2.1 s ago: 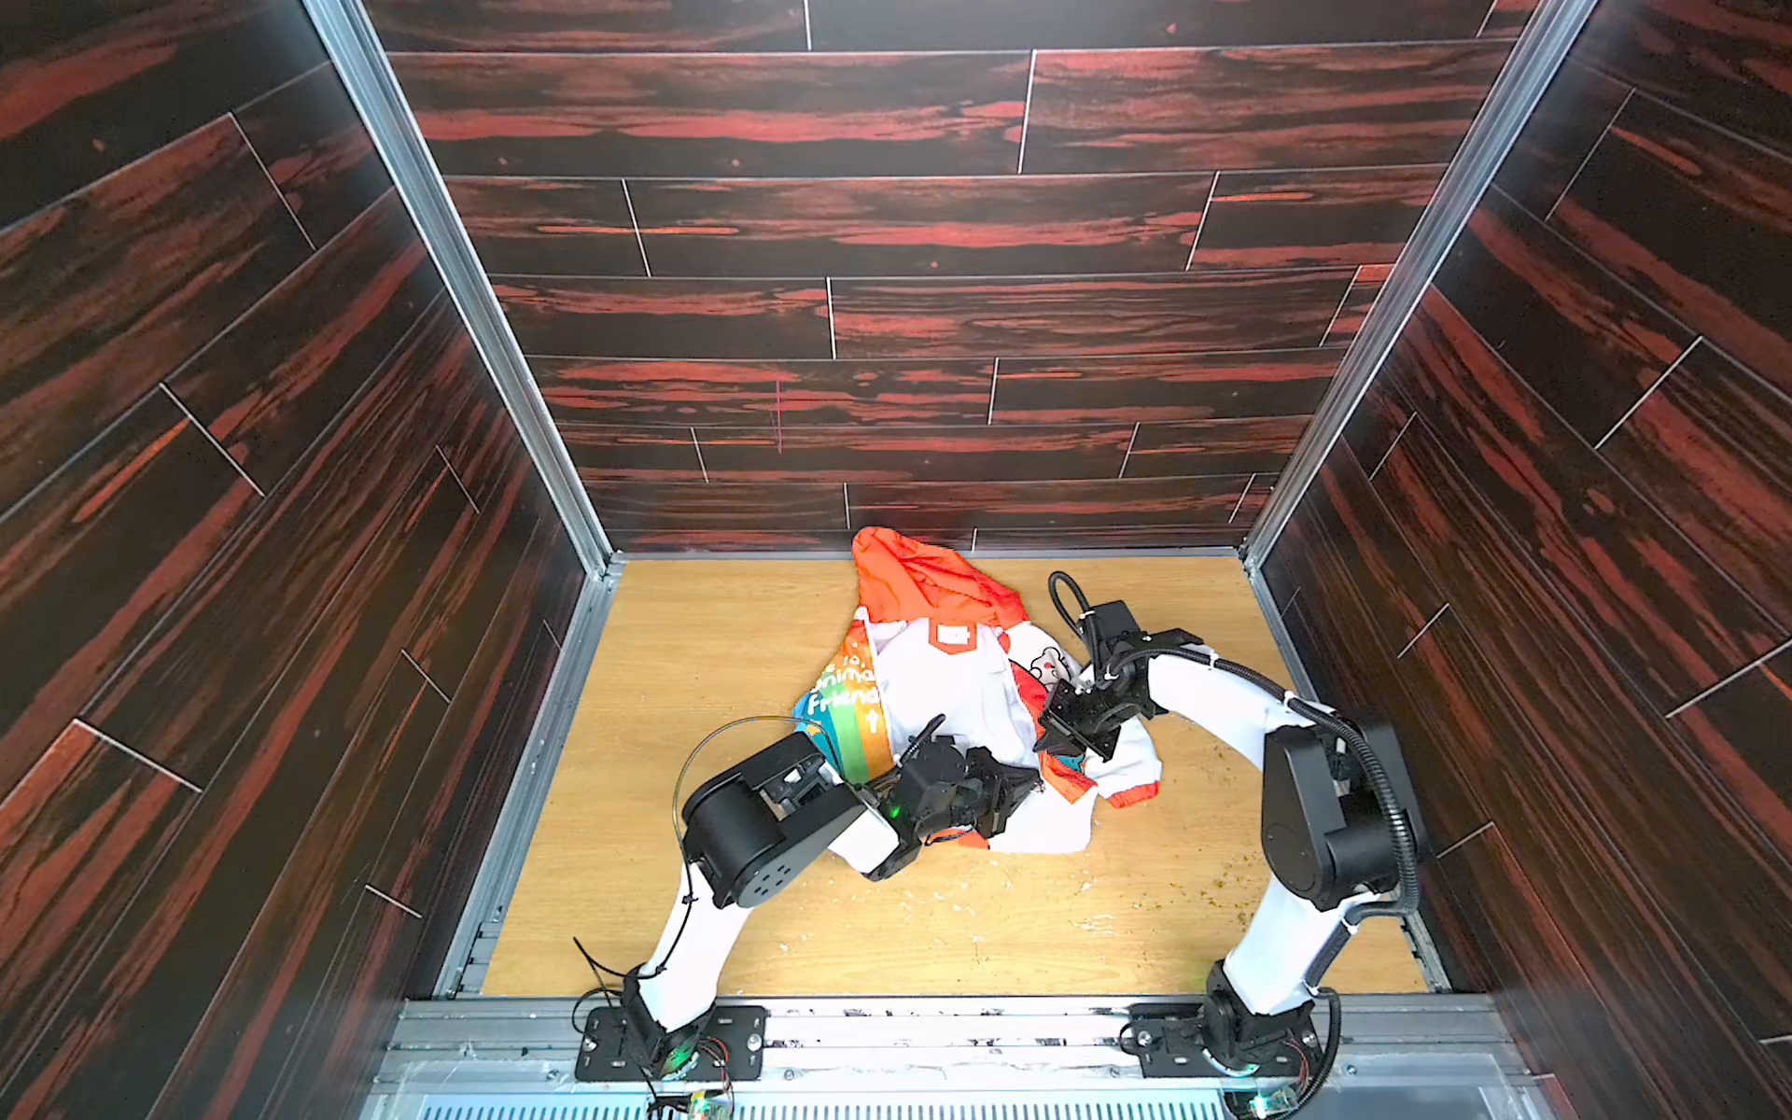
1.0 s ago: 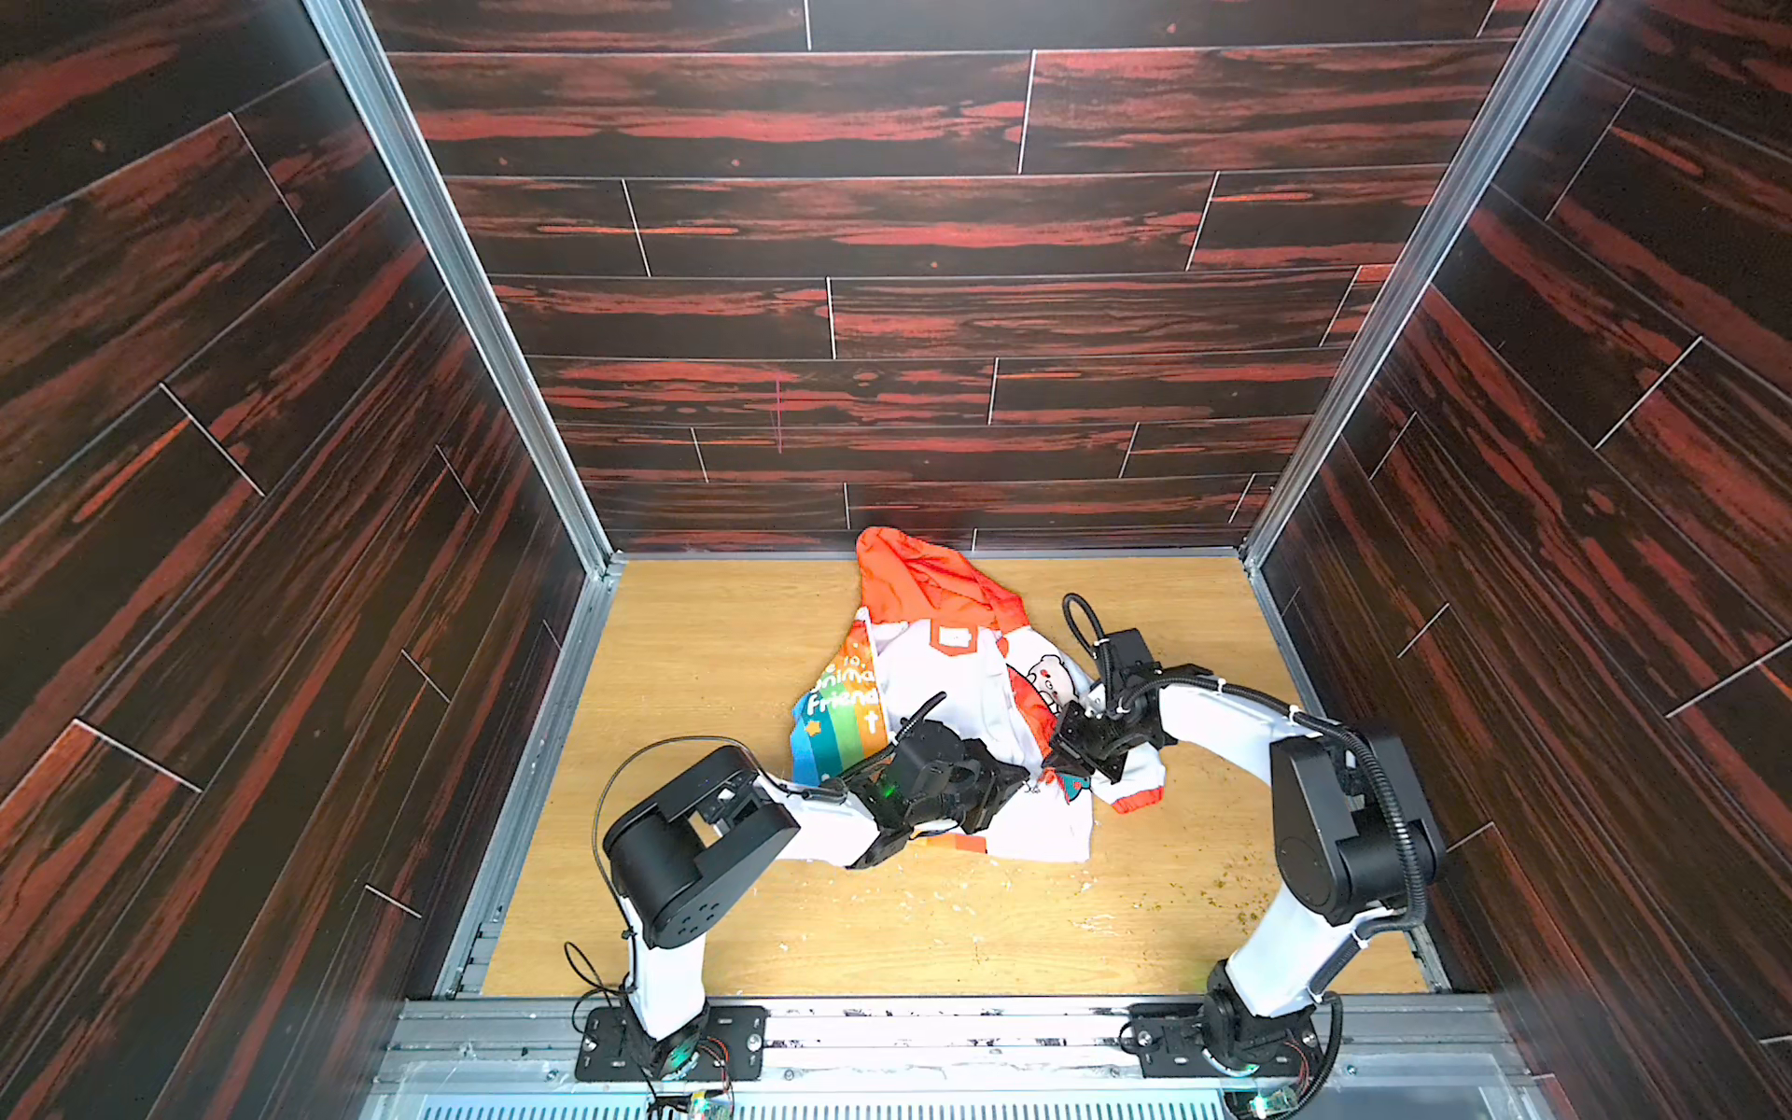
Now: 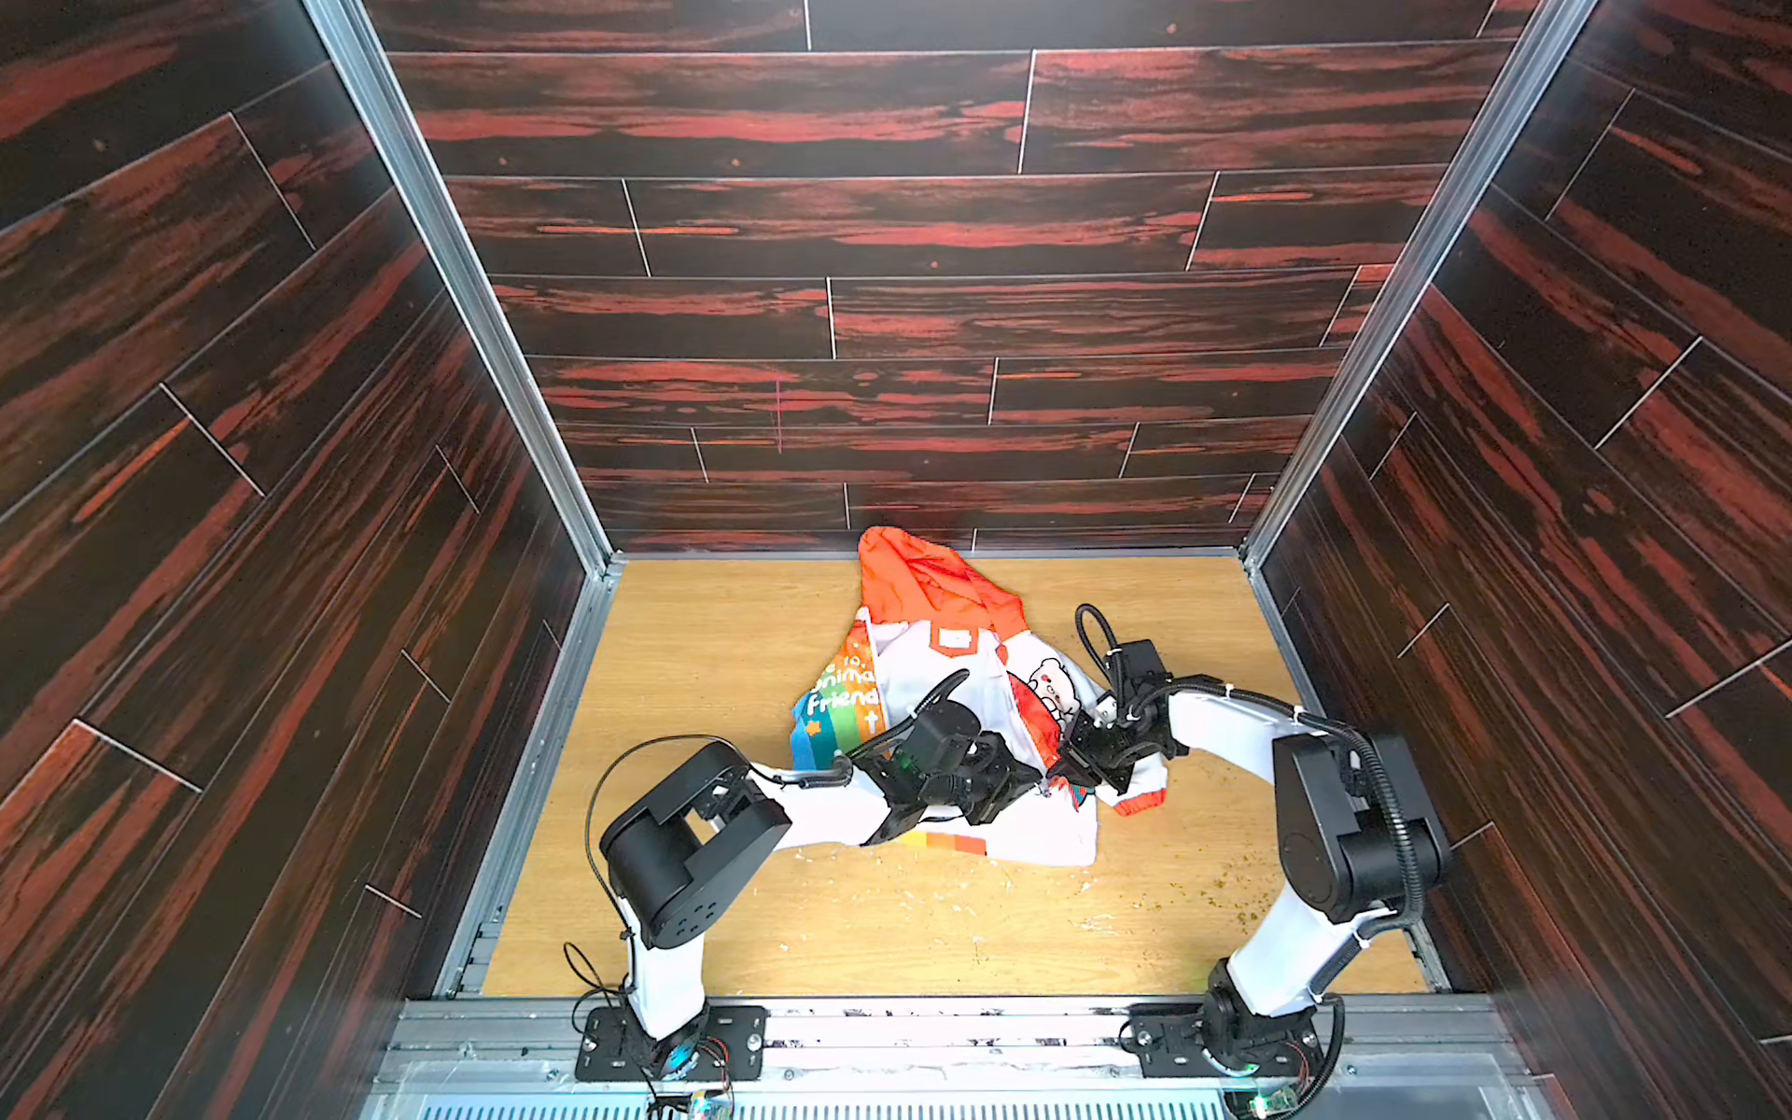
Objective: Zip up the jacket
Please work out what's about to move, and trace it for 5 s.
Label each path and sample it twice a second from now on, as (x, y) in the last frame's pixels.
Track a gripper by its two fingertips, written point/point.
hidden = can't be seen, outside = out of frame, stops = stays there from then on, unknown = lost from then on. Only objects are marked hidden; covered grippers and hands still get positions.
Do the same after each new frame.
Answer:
robot's left gripper: (1043, 779)/(1043, 779) (1061, 778)/(1061, 778) (1020, 836)/(1020, 836) (1013, 840)/(1014, 840) (1021, 844)/(1021, 844) (1012, 853)/(1038, 847) (912, 785)/(943, 772) (878, 771)/(910, 749) (977, 791)/(1008, 773) (993, 804)/(1019, 788) (1017, 787)/(1034, 774)
robot's right gripper: (1052, 775)/(1053, 776) (1069, 728)/(1102, 752) (1053, 791)/(1081, 814) (1019, 810)/(1040, 828) (1013, 819)/(1026, 829) (1014, 816)/(1022, 824) (1033, 748)/(1047, 757) (1069, 670)/(1119, 696) (1063, 812)/(1071, 820) stops

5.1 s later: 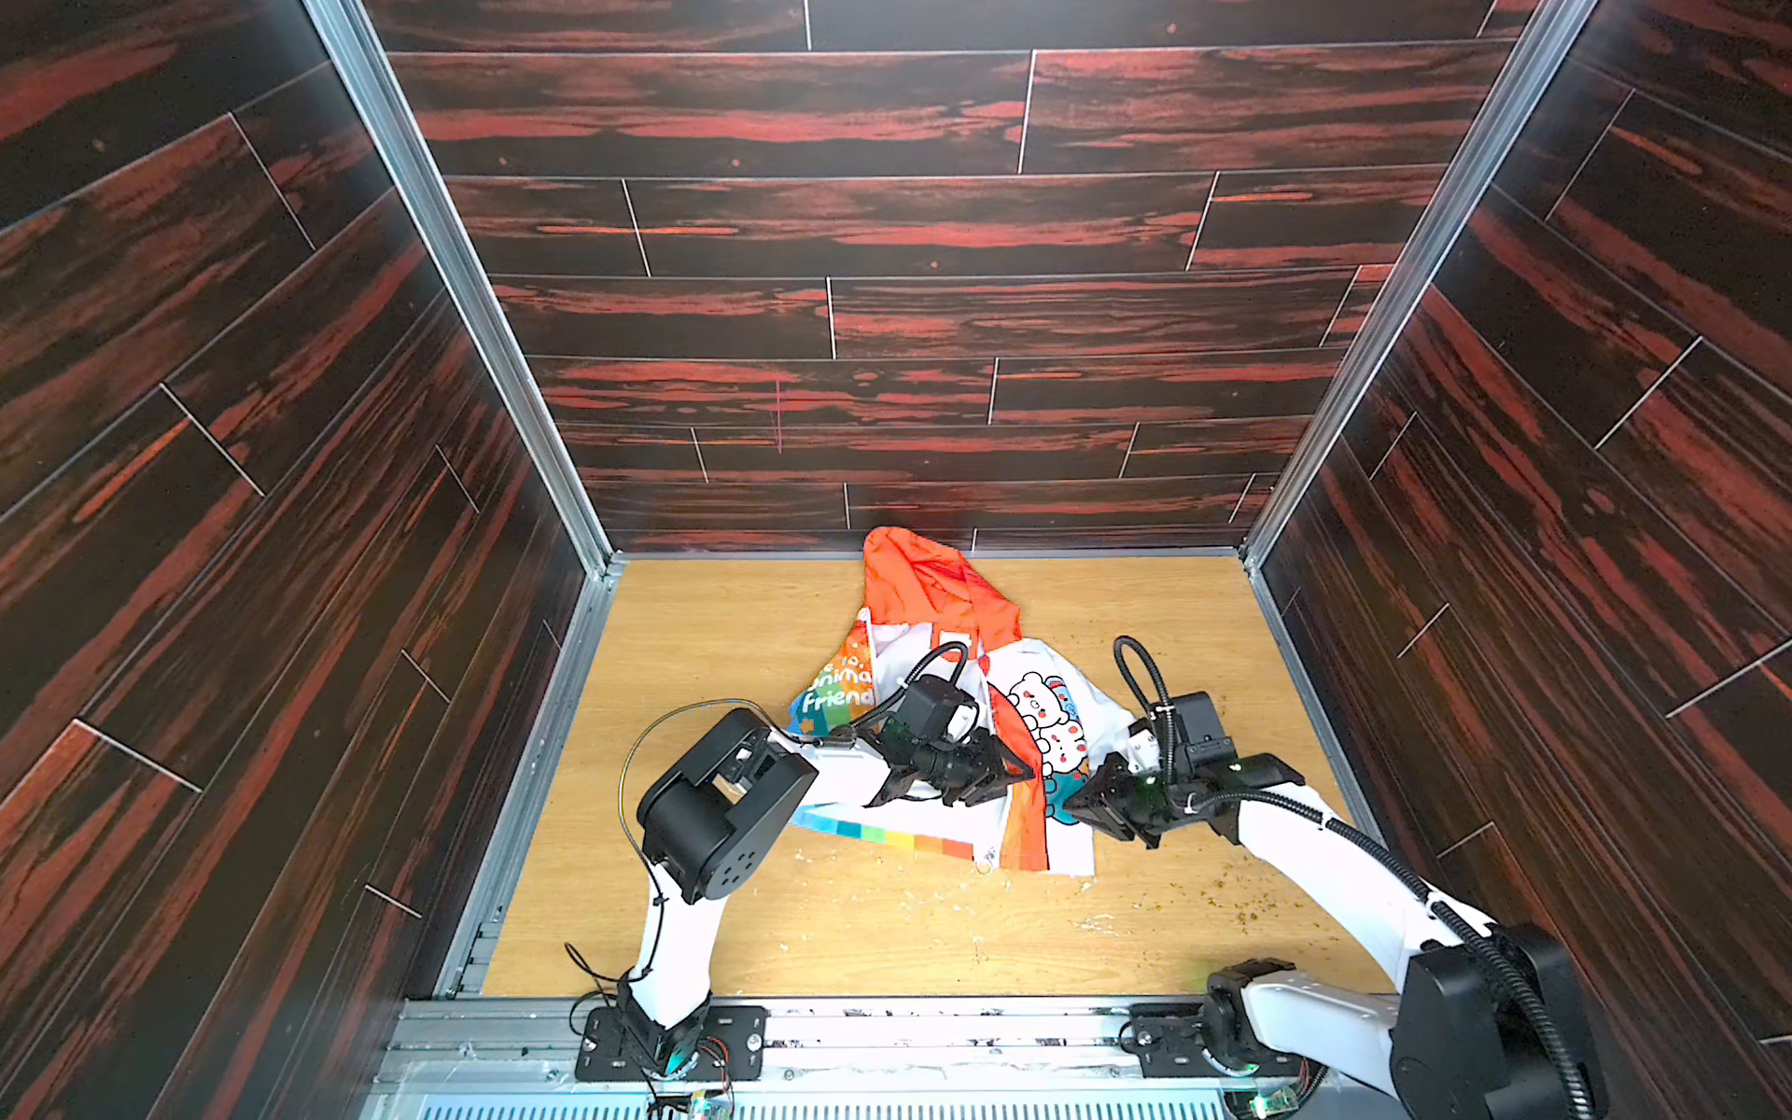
robot's left gripper: (1018, 788)/(1034, 776) (1018, 800)/(1024, 796) (1036, 768)/(1037, 767) (1070, 697)/(1071, 696) (1073, 671)/(1074, 670) (1080, 644)/(1080, 643) (1062, 649)/(1063, 647) (1050, 638)/(1051, 637) (1052, 634)/(1053, 633) (1051, 619)/(1051, 617) (1048, 615)/(1049, 613)
robot's right gripper: (1064, 806)/(1073, 814) (1074, 738)/(1114, 764) (1112, 655)/(1172, 684) (1081, 727)/(1101, 750) (1027, 737)/(1048, 771) (997, 759)/(1020, 780) (1043, 740)/(1071, 759) (1029, 737)/(1051, 759) (1013, 695)/(1022, 728) (1002, 683)/(1013, 720) (1031, 659)/(1041, 692)

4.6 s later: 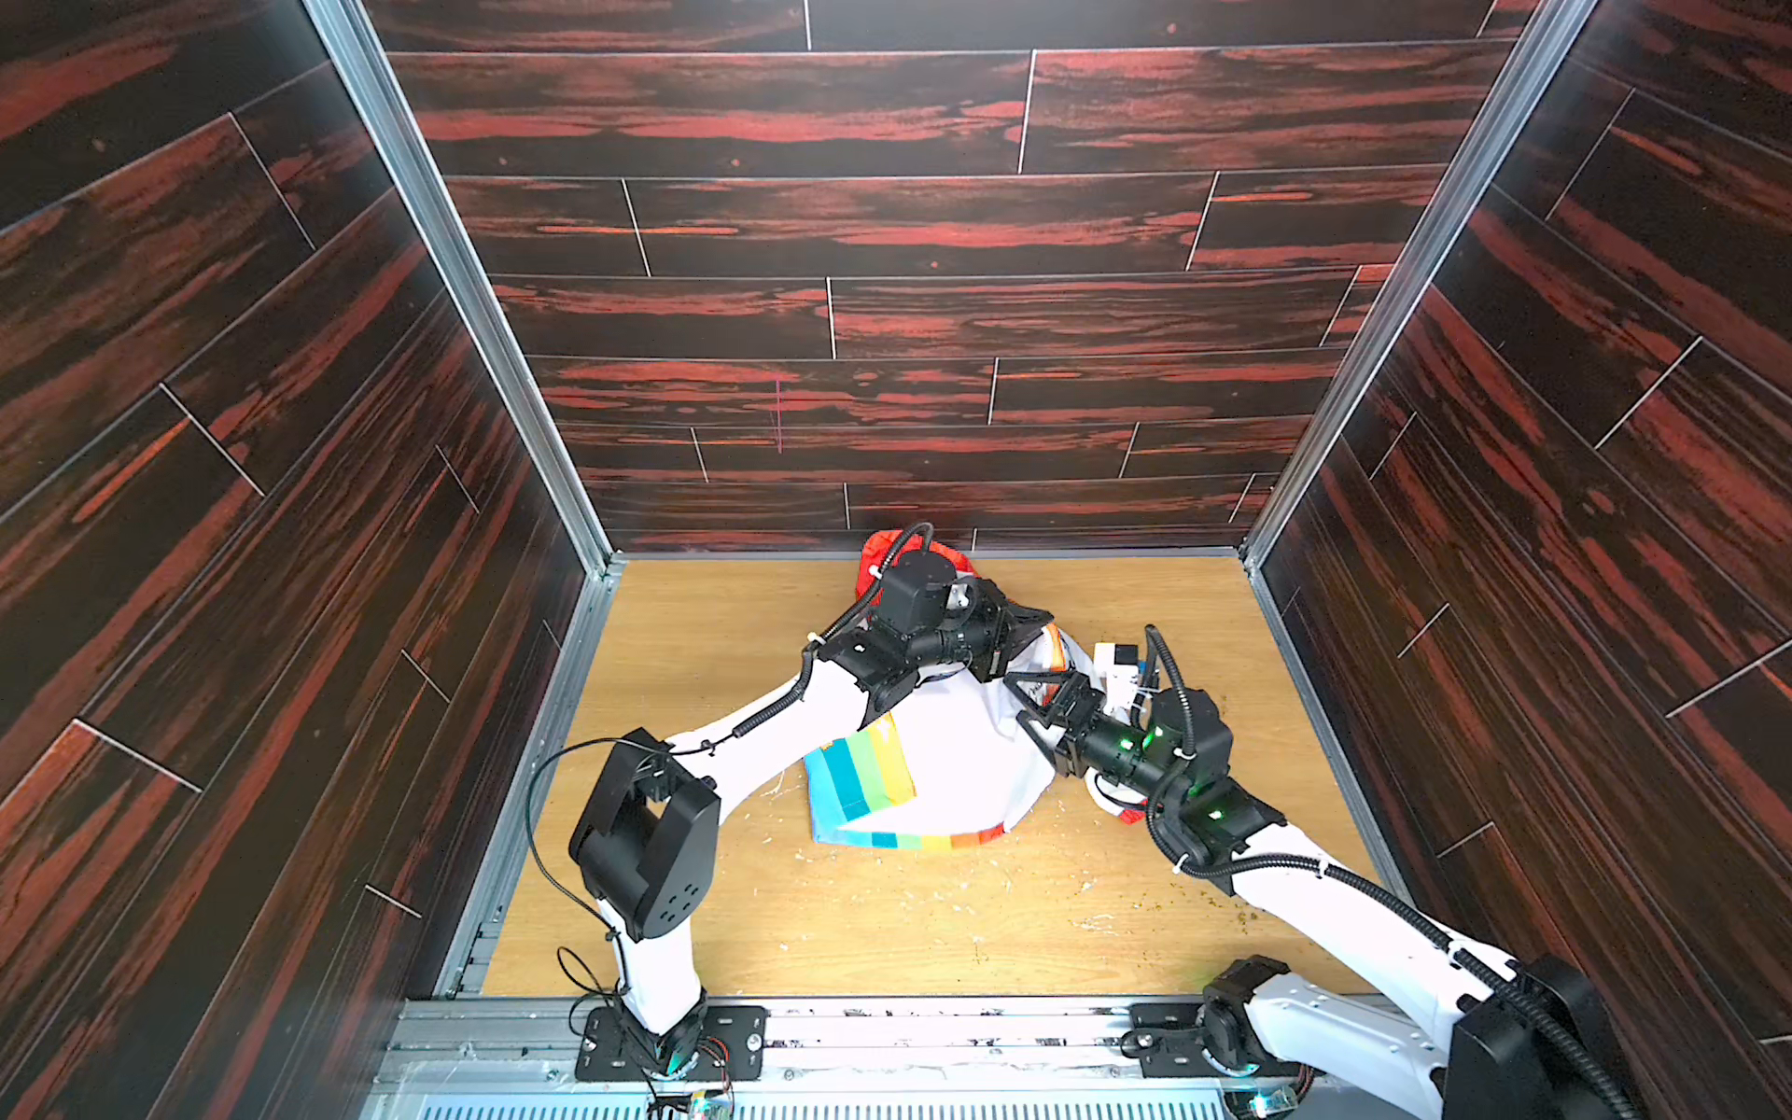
robot's left gripper: (1050, 620)/(1051, 618) (1048, 615)/(1049, 613) (1046, 622)/(1047, 620) (1045, 624)/(1046, 622) (1038, 631)/(1039, 630) (1032, 634)/(1032, 632) (1025, 633)/(1026, 631) (1016, 641)/(1021, 622) (915, 708)/(924, 689) (880, 810)/(893, 777) (883, 814)/(892, 777)
robot's right gripper: (1006, 679)/(1017, 714) (1033, 658)/(1042, 686) (1033, 655)/(1040, 671) (1035, 664)/(1045, 684) (1040, 678)/(1052, 699) (1043, 689)/(1049, 699) (1044, 695)/(1046, 698) (1038, 700)/(1038, 701) (1042, 712)/(1043, 713) (1042, 734)/(1042, 735) (1042, 736)/(1043, 736)

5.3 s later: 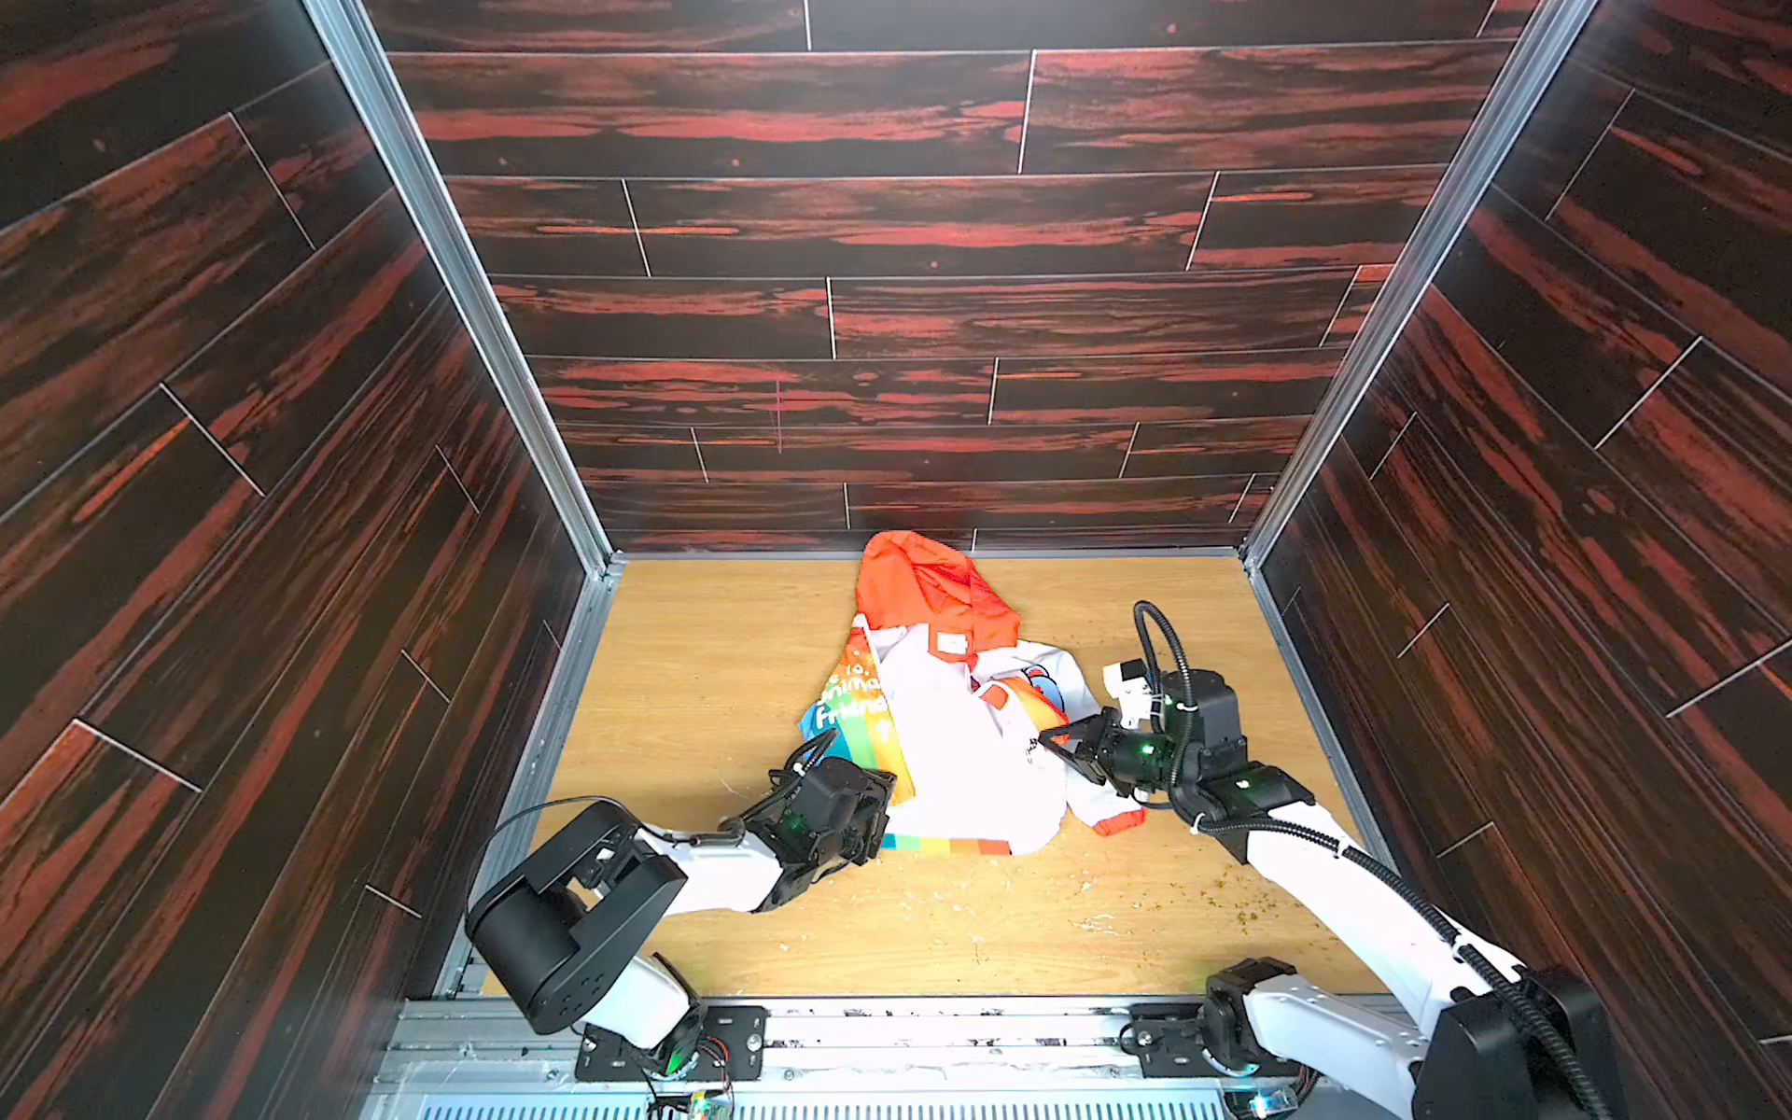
robot's left gripper: (884, 816)/(893, 779) (879, 775)/(887, 751) (900, 781)/(912, 752) (904, 781)/(910, 763) (867, 763)/(867, 763) (817, 818)/(817, 818) (824, 836)/(833, 822) (824, 831)/(846, 803) (829, 828)/(852, 802) (832, 825)/(854, 802) (848, 809)/(865, 792)
robot's right gripper: (1041, 738)/(1041, 739) (1039, 741)/(1040, 741) (1037, 742)/(1038, 743) (1037, 743)/(1038, 744) (1031, 744)/(1032, 745) (982, 780)/(983, 781) (962, 783)/(963, 784) stops

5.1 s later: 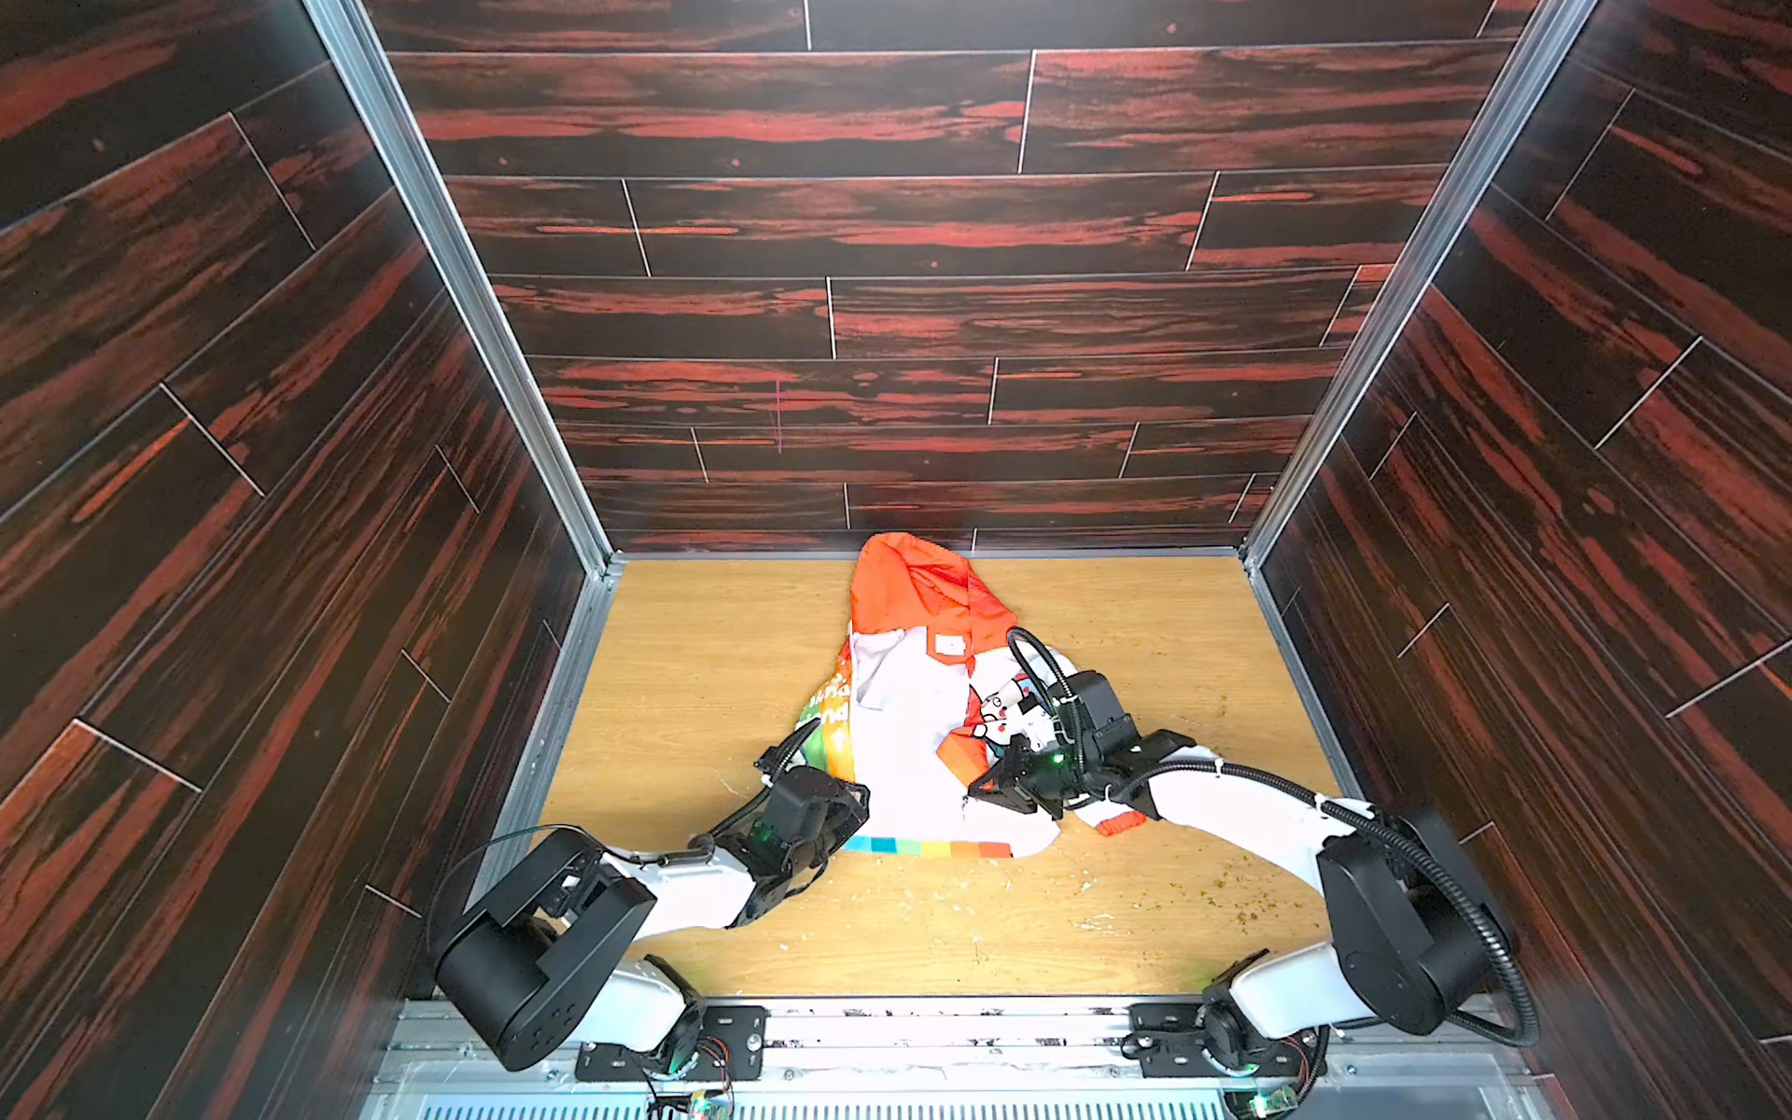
white and orange hooded jacket: (952, 717) (952, 717) (954, 717) (964, 707) (966, 695) (965, 673) (958, 666) stops
robot's left gripper: (849, 809)/(866, 792) (851, 801)/(855, 797) (869, 788)/(870, 788) (882, 723)/(882, 723) (884, 662)/(884, 661) (917, 563)/(917, 563) (936, 514)/(936, 513) (943, 505)/(943, 504) stops
robot's right gripper: (970, 793)/(971, 793) (970, 791)/(971, 792) (983, 768)/(985, 768) (1035, 699)/(1037, 700) (1029, 671)/(1029, 672) (995, 594)/(996, 594) (988, 552)/(988, 553) (984, 527)/(984, 527) stops

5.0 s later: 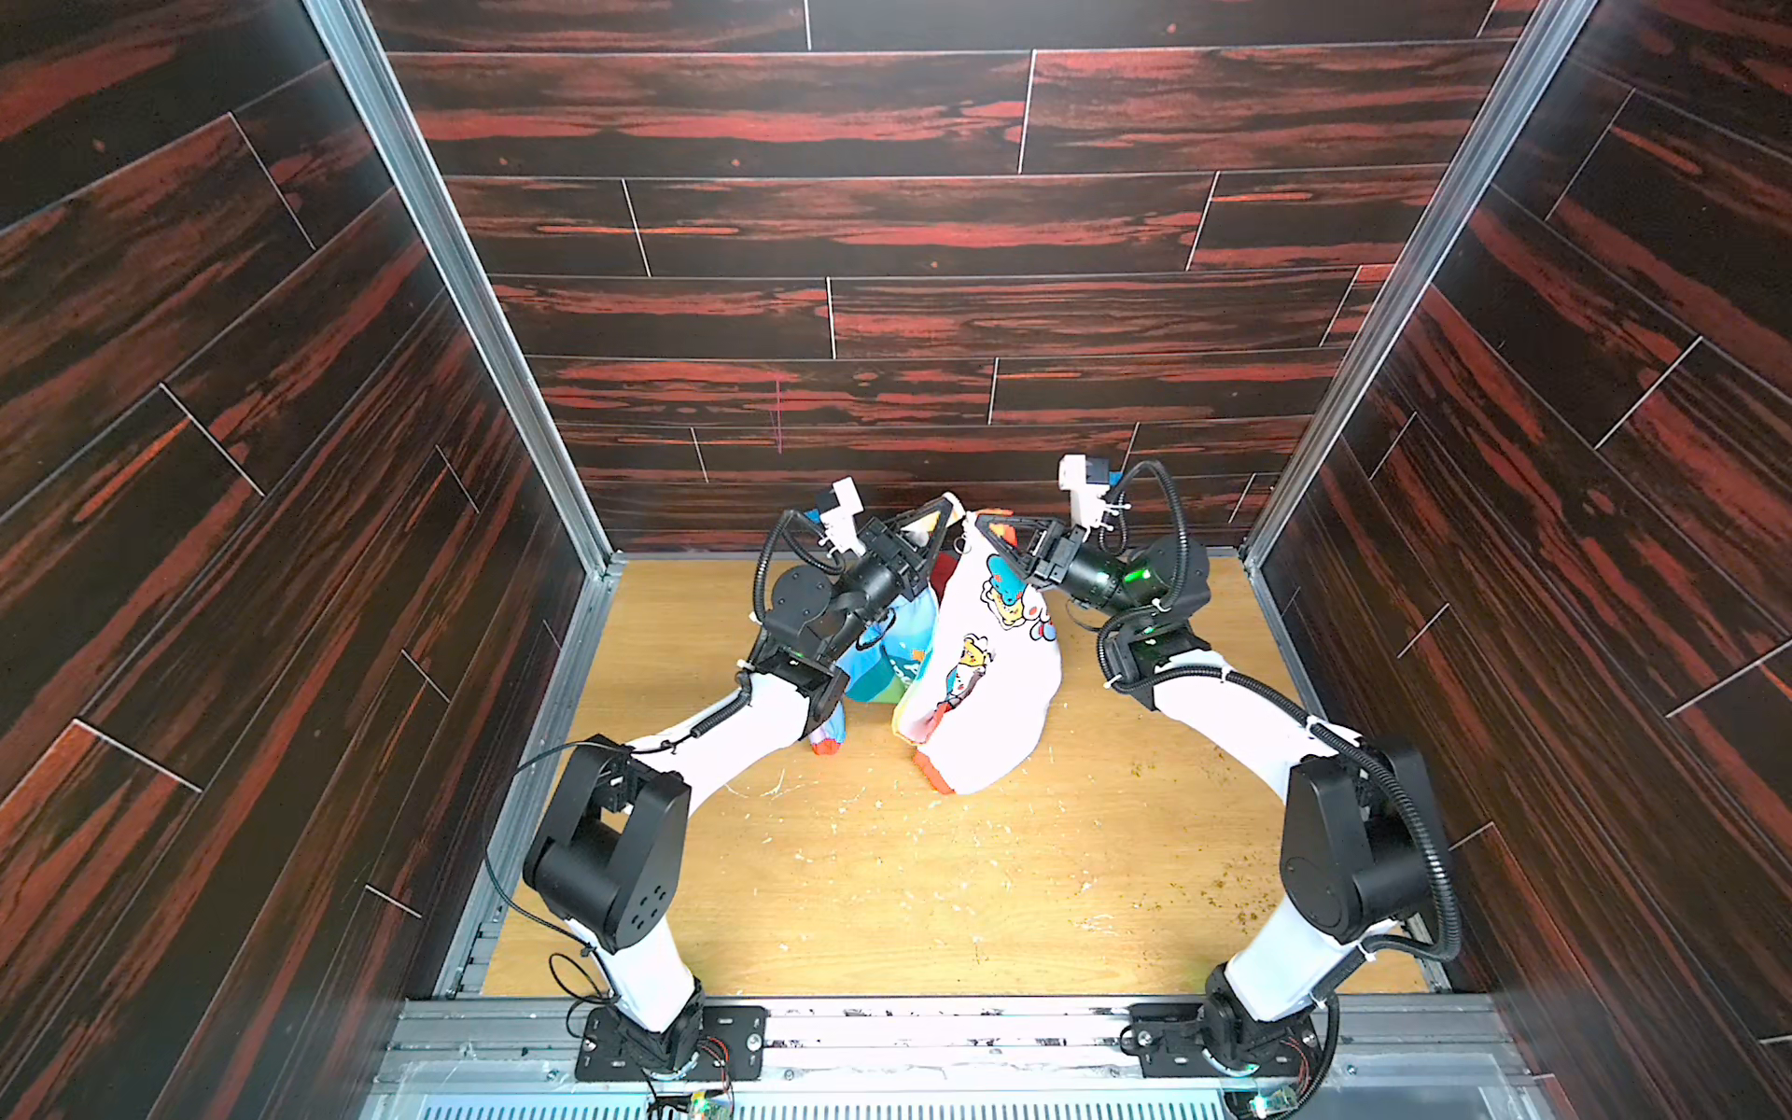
robot's left gripper: (951, 505)/(951, 505) (949, 509)/(949, 509) (948, 508)/(948, 507) (947, 510)/(947, 510) (949, 512)/(949, 512) (953, 530)/(953, 530) (952, 535)/(952, 535) stops

